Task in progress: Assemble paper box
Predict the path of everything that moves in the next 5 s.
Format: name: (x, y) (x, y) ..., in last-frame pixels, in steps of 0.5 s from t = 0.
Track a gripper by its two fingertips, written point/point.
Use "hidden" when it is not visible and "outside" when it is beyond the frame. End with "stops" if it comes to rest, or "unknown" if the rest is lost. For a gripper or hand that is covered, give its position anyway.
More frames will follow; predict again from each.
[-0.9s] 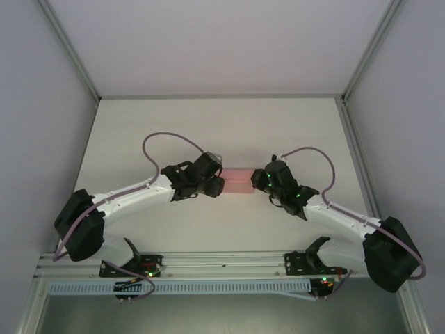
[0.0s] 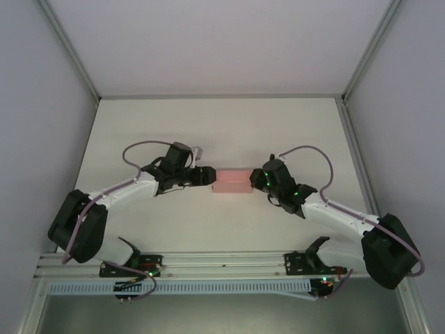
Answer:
pink paper box: (233, 180) (232, 180) (232, 180) (232, 181) (232, 180) (232, 179) (233, 177) hidden (235, 167) stops
robot's left gripper: (202, 176)/(215, 174) (212, 173)/(212, 173) (212, 174)/(212, 174) (210, 173)/(217, 173) (199, 144)/(219, 146) (152, 154)/(176, 150) (149, 158)/(173, 154) (147, 158)/(171, 153) (146, 158)/(170, 153) (144, 154)/(169, 149) (120, 157)/(145, 152)
robot's right gripper: (253, 173)/(255, 174) (253, 171)/(254, 172) (253, 172)/(253, 172) (253, 174)/(257, 174) (245, 154)/(268, 154) (230, 176)/(239, 154) (235, 178)/(237, 167) (237, 167)/(237, 158) (238, 175)/(241, 159) (240, 168)/(254, 145) (298, 143)/(325, 143)

